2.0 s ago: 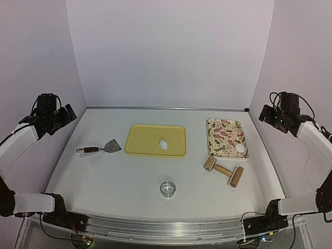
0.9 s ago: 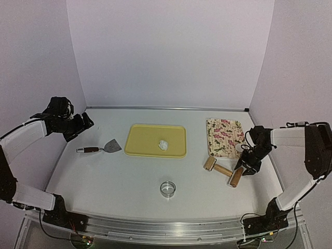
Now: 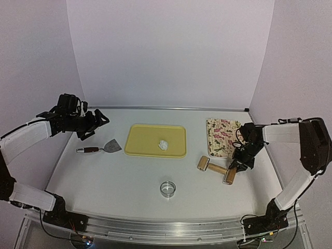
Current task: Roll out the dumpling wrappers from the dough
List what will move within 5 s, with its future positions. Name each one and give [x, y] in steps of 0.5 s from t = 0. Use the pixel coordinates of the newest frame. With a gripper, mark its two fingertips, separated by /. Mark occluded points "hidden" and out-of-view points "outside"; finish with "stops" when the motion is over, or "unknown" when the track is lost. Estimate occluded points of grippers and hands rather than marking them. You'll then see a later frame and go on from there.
wooden double-ended roller: [217, 170] [218, 151] [187, 128] [184, 123] [183, 115] [174, 118] [173, 134] [168, 141] [170, 143] [173, 150] [174, 157]
left gripper: [109, 121]/[95, 133] [149, 123]/[137, 135] [175, 135]/[174, 137] [170, 115]/[180, 128] [183, 120]/[186, 126] [184, 115]/[188, 121] [182, 132]/[186, 139] [174, 141]/[178, 147] [175, 143]/[179, 148] [178, 151]/[181, 156] [178, 158]/[182, 163]
right gripper: [229, 168]/[235, 172] [216, 137]/[223, 142] [192, 109]/[199, 117] [179, 100]/[186, 109] [174, 91]/[182, 101] [171, 94]/[178, 104] [177, 111]/[183, 120] [184, 128]/[190, 137] [182, 132]/[190, 143] [179, 127]/[190, 141] [178, 136]/[190, 148]

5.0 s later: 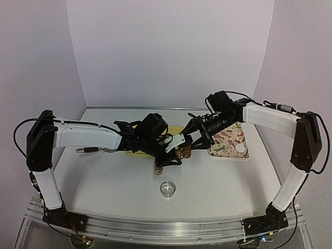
wooden double-ended roller: [174, 157] [173, 158] [171, 156] [171, 158] [174, 162] [173, 165] [173, 165] [174, 164] [176, 162] [177, 160] [174, 158]
left gripper: [178, 158]/[182, 163] [177, 158]/[181, 163] [176, 157]/[179, 161] [176, 160]/[179, 165] [177, 164]/[180, 168] [176, 168]/[179, 172] [173, 171]/[175, 174] [173, 172]/[175, 174] [173, 170]/[175, 173] [174, 168]/[175, 171] [169, 161]/[170, 164]
right gripper: [178, 136]/[190, 148] [177, 137]/[189, 151] [173, 137]/[186, 149] [175, 141]/[185, 149] [176, 143]/[186, 150] [175, 146]/[186, 154] [174, 146]/[185, 152] [174, 146]/[186, 152] [178, 147]/[191, 156] [180, 149]/[193, 159] [177, 146]/[191, 153]

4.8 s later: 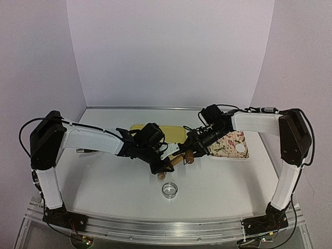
wooden double-ended roller: [176, 161] [172, 153] [169, 136] [167, 112] [167, 104] [169, 109] [170, 113] [169, 115] [169, 117] [175, 129] [177, 133]
left gripper: [173, 168]/[174, 171] [165, 152]/[164, 154] [153, 126]/[152, 128] [150, 113]/[146, 122] [151, 110]/[147, 120] [153, 109]/[151, 115] [156, 109]/[155, 112] [155, 113]/[155, 115] [155, 115]/[155, 117] [147, 116]/[138, 124] [140, 125]/[129, 132]
right gripper: [179, 149]/[192, 157] [174, 142]/[188, 148] [173, 127]/[186, 134] [174, 104]/[184, 114] [174, 96]/[181, 108] [174, 100]/[179, 113] [174, 103]/[176, 117] [174, 107]/[176, 119] [174, 113]/[176, 122] [179, 125]/[183, 131] [180, 129]/[185, 134]

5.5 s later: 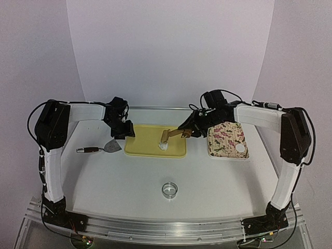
wooden double-ended roller: [176, 133] [177, 137] [176, 140] [174, 134] [173, 131] [173, 135] [174, 137] [175, 137] stops
left gripper: [135, 136]/[125, 139] [133, 140]/[124, 142] stops
right gripper: [178, 128]/[184, 133] [177, 133]/[184, 137] [177, 135]/[183, 140] [176, 129]/[182, 134] [175, 126]/[181, 131] [175, 131]/[182, 135] [176, 134]/[182, 137] [177, 134]/[183, 138] stops

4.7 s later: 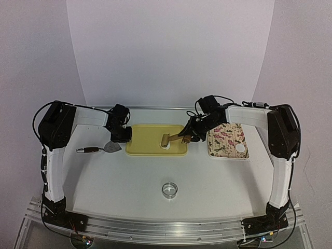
wooden double-ended roller: [176, 138] [177, 138] [177, 138] [176, 138] [173, 138] [169, 138] [172, 136] [184, 136] [191, 138] [191, 143] [189, 145]
yellow tray: [157, 140] [157, 140] [157, 140] [157, 140] [157, 140] [157, 140] [157, 140] [159, 141] [170, 149] [175, 151] [175, 151]
white dough lump: [165, 145] [165, 145] [165, 145] [165, 145] [164, 145] [164, 145] [164, 145] [166, 148] [177, 156] [182, 159] [183, 159]
left gripper: [130, 141]/[127, 142] [130, 141]/[127, 142] [130, 141]/[127, 142] [130, 141]/[127, 142] [130, 141]/[127, 142] [130, 141]/[127, 142] [131, 141]/[127, 142] [133, 140]/[130, 141] [143, 144]/[140, 145] [147, 146]/[144, 147] [147, 146]/[144, 147]
right gripper: [178, 135]/[185, 139] [179, 135]/[186, 139] [179, 135]/[186, 138] [178, 135]/[185, 138] [176, 135]/[183, 138] [171, 135]/[178, 138] [173, 132]/[179, 135] [183, 130]/[190, 133] [189, 133]/[195, 135] [188, 140]/[194, 139] [187, 142]/[194, 141]

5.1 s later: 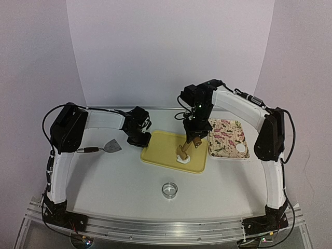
wooden double-ended roller: [189, 146] [188, 147] [186, 148] [185, 149] [184, 149] [184, 144] [185, 138] [185, 132] [190, 144] [190, 151] [190, 154]
right gripper: [187, 143]/[193, 141] [186, 144]/[192, 142] [185, 146]/[191, 143] [184, 146]/[190, 144] [183, 145]/[189, 143] [183, 140]/[189, 139] [183, 134]/[189, 134] [183, 129]/[190, 128] [187, 141]/[194, 140] [188, 148]/[195, 146] [189, 151]/[195, 148]

